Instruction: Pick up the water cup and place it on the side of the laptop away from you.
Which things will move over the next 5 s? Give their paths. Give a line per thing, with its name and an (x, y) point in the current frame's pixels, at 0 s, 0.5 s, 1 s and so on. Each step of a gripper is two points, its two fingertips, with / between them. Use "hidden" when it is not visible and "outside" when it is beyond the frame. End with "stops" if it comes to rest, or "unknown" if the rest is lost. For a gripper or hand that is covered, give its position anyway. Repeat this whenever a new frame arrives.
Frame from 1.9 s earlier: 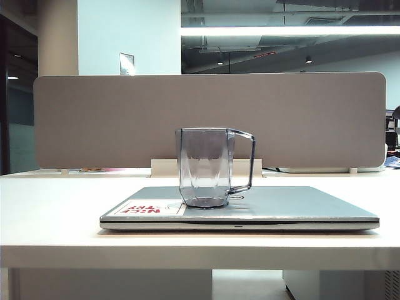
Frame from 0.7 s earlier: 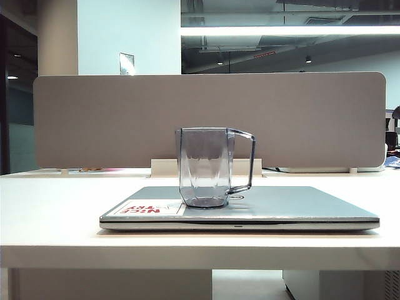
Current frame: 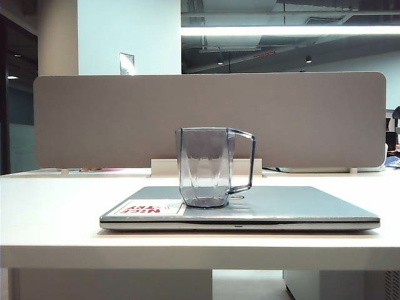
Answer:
clear plastic cup with handle: (210, 167) (210, 167) (210, 167) (210, 167) (210, 167) (210, 167) (210, 167) (209, 164) (215, 163) (204, 134) (222, 95)
robot's right gripper: outside outside (377, 54)/(378, 55) (305, 114)/(307, 115) (260, 153)/(273, 156) (243, 162)/(261, 166) (240, 168)/(254, 170) (239, 166)/(245, 168) (243, 169)/(246, 169) (235, 136)/(237, 136) (245, 96)/(247, 96)

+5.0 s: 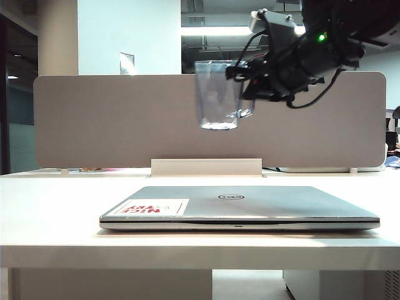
clear plastic cup with handle: (222, 94) (225, 113) (226, 136) (227, 151) (227, 137) (225, 144) (225, 162) (225, 165) (224, 166) (223, 167) (227, 167)
robot's right gripper: (243, 97)/(245, 97) (246, 114)/(247, 114) (246, 137)/(247, 137) (247, 153)/(248, 153) (248, 150)/(250, 150) (245, 138)/(247, 138) (243, 156)/(244, 156) (243, 163)/(244, 163) (241, 165)/(246, 165) (238, 166)/(249, 165) (243, 159)/(253, 158)

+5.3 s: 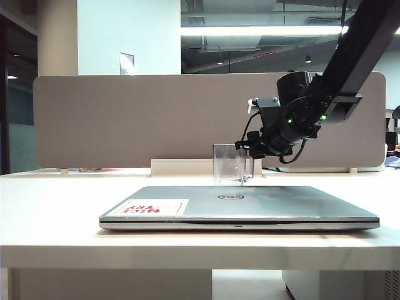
clear plastic cup with handle: (232, 166) (232, 166) (238, 166) (249, 166) stops
robot's right gripper: (249, 154)/(260, 152) (248, 156)/(258, 155) (256, 158)/(266, 157) (281, 148)/(289, 147) (299, 132)/(300, 132) (316, 118)/(316, 118) (355, 99)/(356, 99) outside outside outside outside

